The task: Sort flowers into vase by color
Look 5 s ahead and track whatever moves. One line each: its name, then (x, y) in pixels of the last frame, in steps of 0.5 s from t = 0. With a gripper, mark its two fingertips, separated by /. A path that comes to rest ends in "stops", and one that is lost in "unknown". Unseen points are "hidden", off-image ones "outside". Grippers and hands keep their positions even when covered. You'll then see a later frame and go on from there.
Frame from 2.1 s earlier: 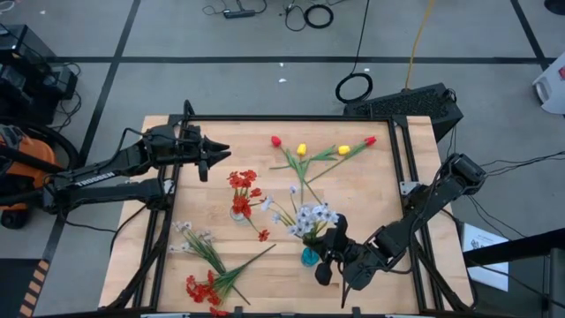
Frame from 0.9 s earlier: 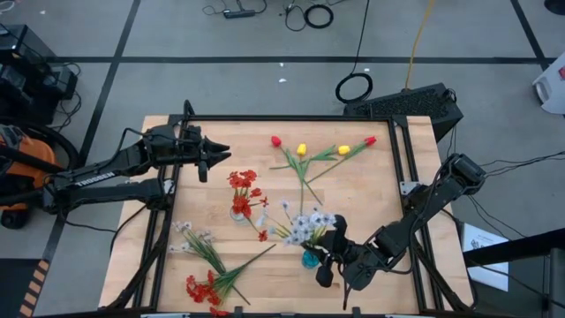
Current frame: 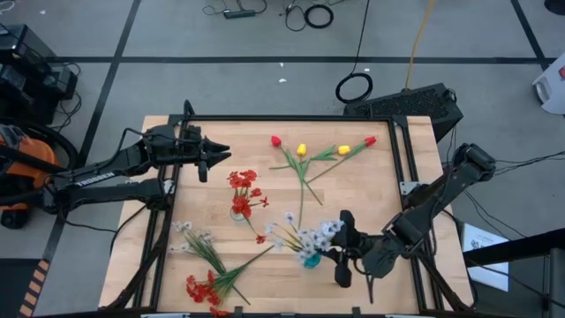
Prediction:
pale blue flower bunch: (308, 238) (323, 228) (318, 237) (313, 242) (305, 234) stops
robot's right gripper: (314, 250)/(315, 245) (328, 242)/(328, 237) (324, 248)/(324, 243) (320, 252)/(321, 247) (317, 248)/(317, 244) (315, 246)/(316, 241) (318, 259)/(318, 244) (333, 255)/(335, 241) (347, 219)/(353, 214) (346, 182)/(347, 182) (343, 161)/(343, 161)

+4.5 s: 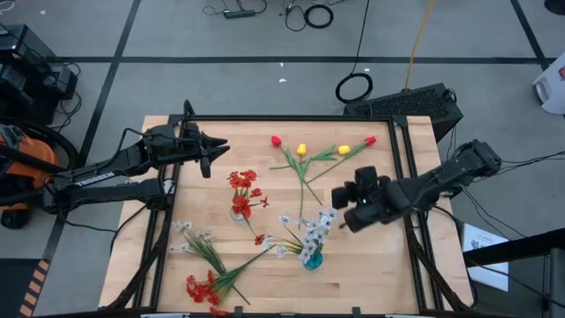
yellow tulip: (302, 176) (302, 176) (302, 176) (302, 176) (302, 176) (302, 176) (302, 176) (302, 176) (308, 168) (315, 158) (322, 148)
robot's left gripper: (227, 141)/(229, 147) (223, 141)/(226, 147) (212, 142)/(215, 146) stops
robot's right gripper: (346, 182)/(347, 182) (343, 161)/(343, 161) (349, 156)/(349, 156) (340, 143)/(340, 143) (347, 144)/(350, 145) (333, 150)/(339, 150) (309, 157)/(316, 154) (302, 160)/(309, 158) (298, 166)/(305, 164) (300, 167)/(301, 167) (308, 141)/(309, 141)

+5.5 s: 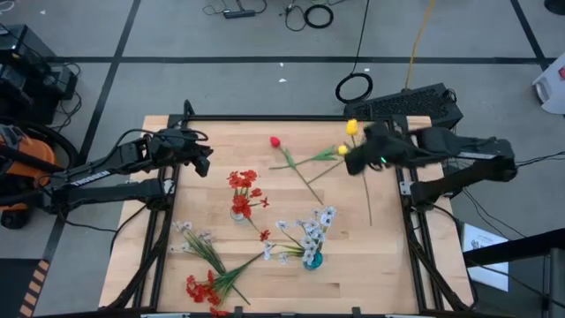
yellow tulip: (358, 160) (355, 194) (353, 218) (349, 240) (344, 244) (339, 244) (334, 244) (329, 244) (324, 245) (332, 242) (334, 246)
robot's right gripper: (353, 149)/(353, 149) (351, 188)/(351, 188) (349, 216)/(349, 215) (344, 244)/(344, 244) (334, 248)/(334, 248) (334, 247)/(334, 247) (326, 246)/(326, 246) (325, 247)/(325, 245) (324, 248)/(324, 246) (333, 249)/(332, 238) (335, 253)/(334, 244)

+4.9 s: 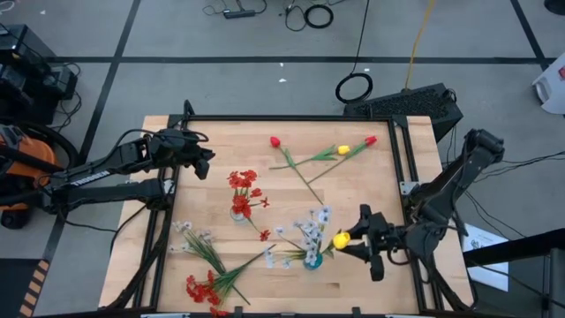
robot's left gripper: (212, 152)/(214, 154) (212, 151)/(214, 154) (212, 151)/(214, 154) (210, 149)/(213, 151) (207, 144)/(210, 146) (204, 149)/(207, 151) (202, 170)/(205, 171) (207, 198)/(211, 199) (218, 237)/(222, 238) (241, 262)/(244, 265) (239, 256)/(248, 264)
robot's right gripper: (336, 248)/(335, 239) (337, 253)/(336, 244) (342, 239)/(343, 231) (357, 201)/(359, 199) (348, 183)/(348, 183) (335, 172)/(335, 172) stops

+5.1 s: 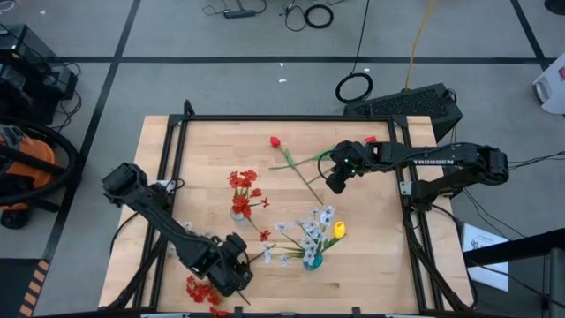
red flower bunch with long green stem: (221, 283) (219, 283) (213, 281) (204, 264) (207, 218) (194, 148) (198, 116) (222, 102) (243, 81) (260, 79) (275, 81)
red flower bunch: (246, 200) (246, 200) (246, 200) (246, 199) (245, 195) (242, 191) stops
robot's left gripper: (237, 257)/(247, 268) (231, 267)/(238, 278) (228, 275)/(229, 276) (218, 266)/(218, 267) (227, 204)/(227, 205) (201, 134)/(202, 134) (206, 97)/(207, 98) (227, 101)/(227, 102) (252, 79)/(251, 80) (282, 78)/(282, 78) (302, 94)/(301, 94)
robot's right gripper: (331, 170)/(331, 170) (331, 170)/(331, 170) (330, 169)/(330, 169) (331, 170)/(331, 170) (330, 171)/(330, 171) (328, 170)/(328, 170) (310, 157)/(310, 157) (308, 151)/(308, 151) (332, 125)/(332, 125) (348, 132)/(348, 132) (331, 108)/(331, 108)

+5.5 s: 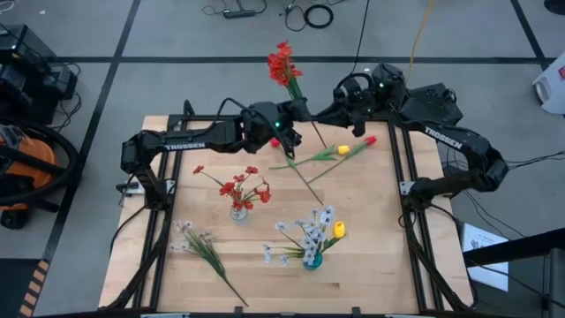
red flower bunch with long green stem: (290, 83) (291, 84) (291, 85) (291, 86) (290, 87) (290, 89) (300, 73) (312, 63) (307, 68) (305, 70) (304, 71)
robot's left gripper: (304, 98)/(303, 98) (306, 102)/(305, 102) (305, 104)/(304, 104) (305, 102)/(304, 102) (305, 102)/(304, 102) (306, 98)/(303, 102) (295, 91)/(293, 98) (279, 79)/(285, 86) (306, 95)/(308, 100) (310, 97)/(312, 104) (312, 100)/(315, 109)
robot's right gripper: (317, 121)/(315, 117) (310, 121)/(309, 116) (310, 115)/(309, 110) (307, 124)/(305, 119) (306, 120)/(306, 120) (306, 121)/(306, 121) (314, 103)/(314, 103) (320, 96)/(320, 96) (314, 101)/(314, 101) (311, 103)/(311, 103) (313, 99)/(313, 98)

